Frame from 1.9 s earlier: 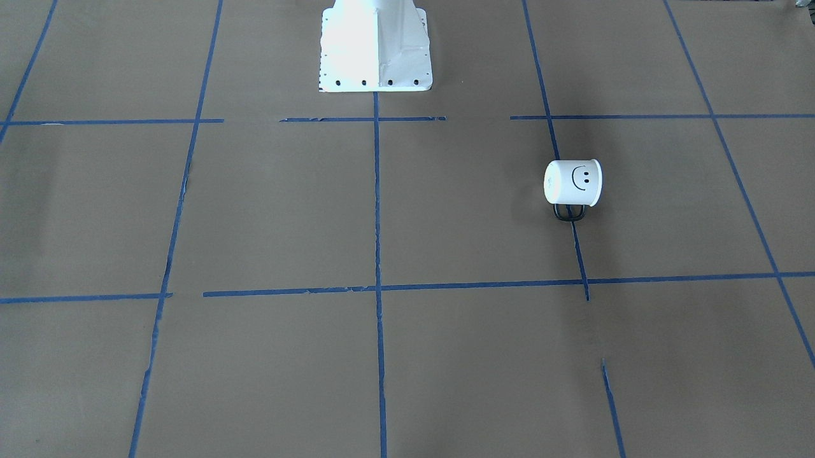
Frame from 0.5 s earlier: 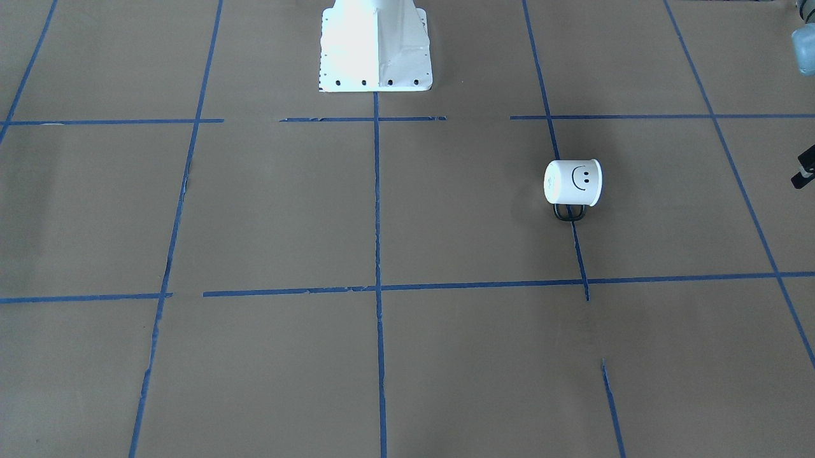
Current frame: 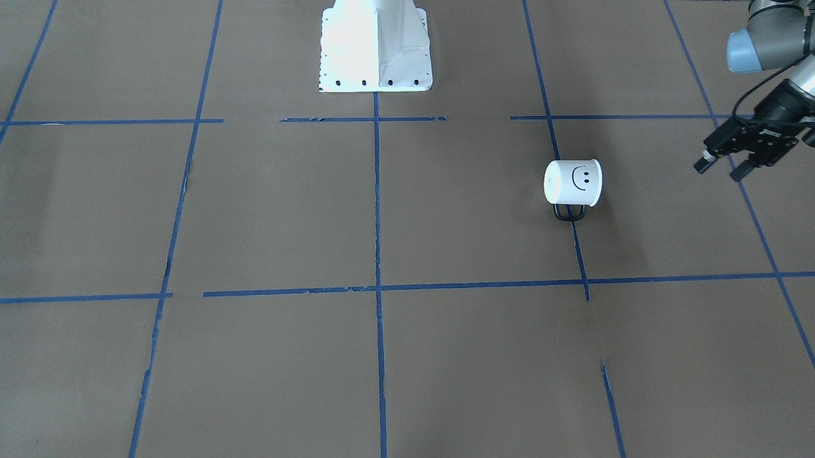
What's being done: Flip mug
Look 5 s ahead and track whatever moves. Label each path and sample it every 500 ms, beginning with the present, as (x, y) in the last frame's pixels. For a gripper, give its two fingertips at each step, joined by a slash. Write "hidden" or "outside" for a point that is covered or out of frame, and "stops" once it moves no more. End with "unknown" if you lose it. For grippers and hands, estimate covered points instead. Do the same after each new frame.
white smiley mug with black handle: (573, 184) (573, 184) (570, 184) (567, 183) (557, 182) (545, 181) (522, 185) (477, 196) (432, 208) (408, 206) (394, 196)
robot's left gripper: (737, 179)/(703, 172) (639, 168)/(619, 156) (597, 177)/(588, 158) (571, 184)/(566, 163) (562, 186)/(559, 173) (548, 177)/(548, 176) (520, 169)/(520, 168) (457, 182)/(456, 181) (406, 209)/(404, 210) (375, 206)/(373, 207) (371, 195)/(369, 197)

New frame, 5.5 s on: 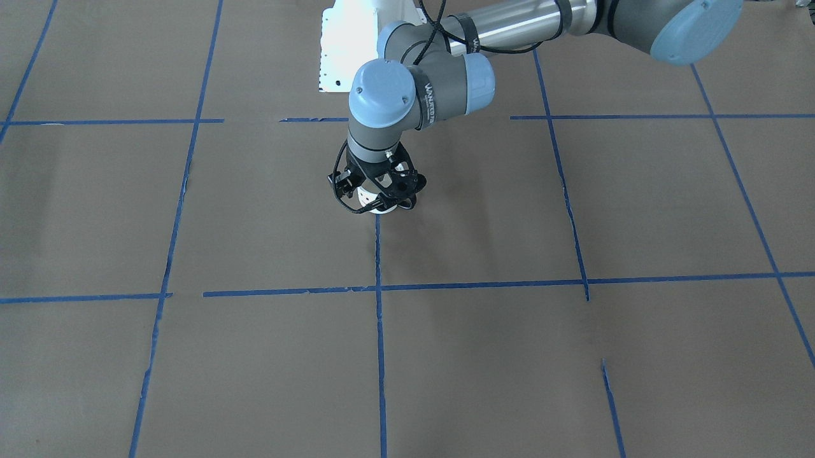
robot's left gripper: (378, 179)/(354, 192) (464, 153)/(418, 160) (660, 180)/(608, 172) outside outside outside outside outside stops

